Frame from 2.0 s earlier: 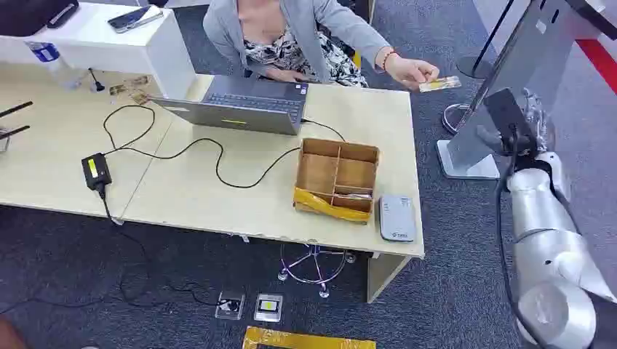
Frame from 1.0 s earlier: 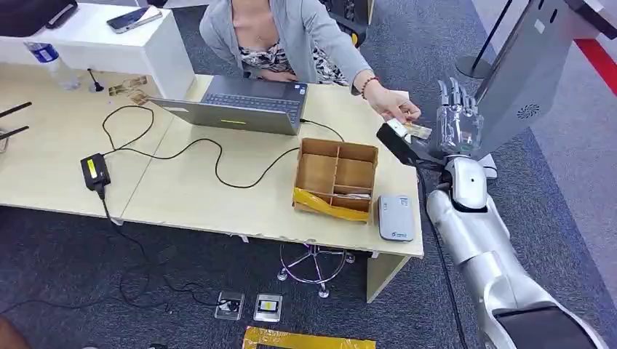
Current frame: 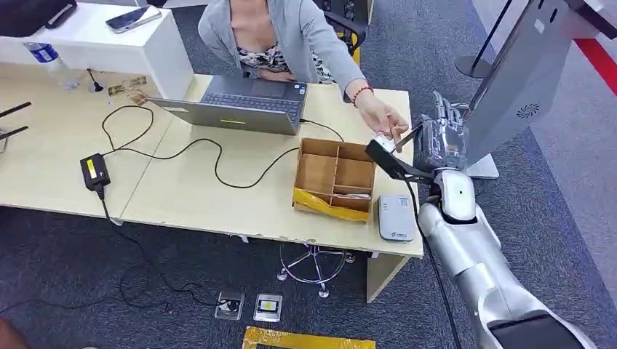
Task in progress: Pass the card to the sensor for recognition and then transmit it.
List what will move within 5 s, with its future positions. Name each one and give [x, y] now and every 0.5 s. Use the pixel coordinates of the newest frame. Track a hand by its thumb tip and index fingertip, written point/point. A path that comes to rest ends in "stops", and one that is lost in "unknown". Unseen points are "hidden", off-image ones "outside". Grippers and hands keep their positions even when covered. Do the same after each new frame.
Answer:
yellow printed card: [408, 138] [406, 140] [401, 170] [404, 193] [410, 204] [405, 211] [399, 211] [401, 186] [394, 153] [368, 121] [340, 127]
robot hand: [418, 128]/[422, 118] [417, 130]/[421, 119] [409, 163]/[411, 154] [411, 188]/[413, 179] [417, 200]/[420, 191] [411, 207]/[414, 199] [405, 207]/[408, 201] [408, 181]/[411, 174] [401, 145]/[404, 137] [377, 111]/[379, 101] [347, 117]/[349, 107]
human hand on the right: [396, 136]/[404, 130] [338, 82]/[340, 86] [334, 84]/[339, 89] [357, 82]/[362, 86] [356, 83]/[364, 86] [351, 84]/[360, 86] [349, 84]/[358, 86] [350, 84]/[359, 86] [395, 89]/[404, 89] [377, 97]/[388, 98] [347, 105]/[355, 106]
human hand on the left: [290, 75]/[294, 80] [297, 75]/[301, 80] [306, 73]/[303, 81] [306, 74]/[302, 81] [306, 74]/[301, 81] [304, 74]/[300, 81] [304, 74]/[300, 81] [304, 74]/[300, 81] [302, 75]/[300, 81] [297, 76]/[299, 81] [294, 75]/[296, 80]

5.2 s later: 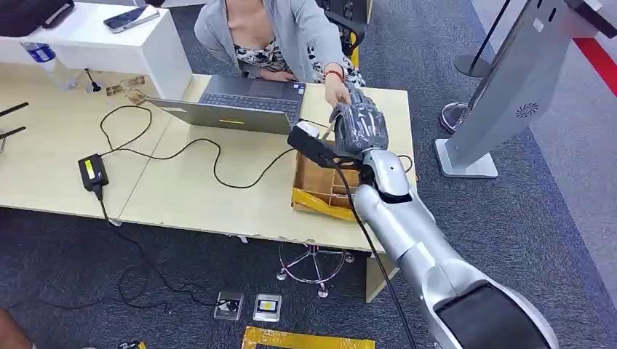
yellow printed card: [329, 129] [326, 117] hidden [347, 107] stops
robot hand: [335, 120]/[336, 110] [316, 131]/[327, 96] [323, 127]/[344, 81] [365, 130]/[394, 93] [385, 149]/[415, 108] [377, 182]/[408, 135] [363, 221]/[393, 169] [341, 223]/[360, 172] [323, 217]/[332, 165] [317, 216]/[324, 164] [324, 213]/[331, 163]
human hand on the right: [335, 108]/[342, 109] [337, 100]/[345, 103] [345, 96]/[357, 104] [339, 102]/[352, 110] [341, 101]/[353, 107] [341, 100]/[352, 105] stops

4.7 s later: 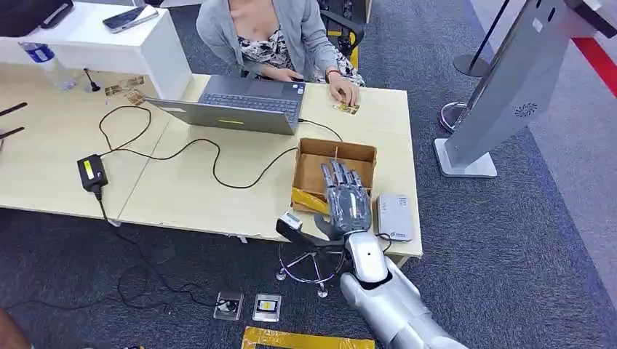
beige printed card: hidden hidden hidden hidden [354, 196] [354, 196] [350, 195] [348, 193] [344, 180] [336, 141] [329, 116]
robot hand: [317, 216]/[324, 165] [328, 211]/[336, 161] [328, 212]/[335, 163] [333, 210]/[341, 162] [337, 209]/[347, 161] [341, 205]/[349, 166] [345, 197]/[343, 188] [346, 196]/[344, 187] [346, 180]/[345, 172] [339, 136]/[339, 126] [333, 107]/[334, 96]
human hand on the right: [339, 99]/[349, 104] [339, 99]/[349, 104] [339, 99]/[349, 104] [339, 99]/[349, 104] [339, 99]/[349, 104] [339, 99]/[349, 104] [339, 99]/[349, 104] [339, 99]/[349, 104] [339, 99]/[349, 104] [337, 99]/[345, 104] [328, 105]/[336, 110]

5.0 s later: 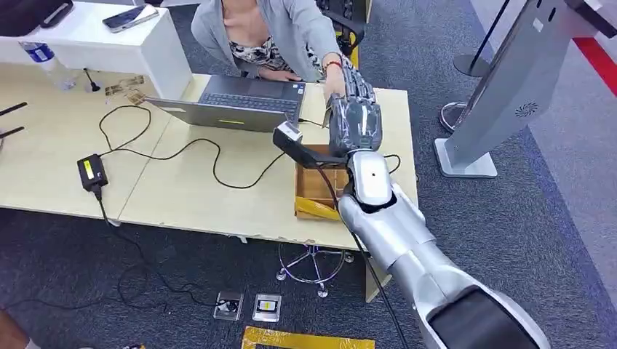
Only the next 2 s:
beige printed card: [329, 116] [335, 122] [336, 109] stops
robot hand: [333, 107]/[334, 96] [337, 120]/[336, 111] [324, 135]/[348, 96] [431, 143]/[462, 111] [539, 260]/[566, 250]
human hand on the right: [328, 105]/[336, 110] [336, 109]/[344, 112] [334, 99]/[343, 103] [332, 101]/[349, 106] [329, 102]/[346, 108]

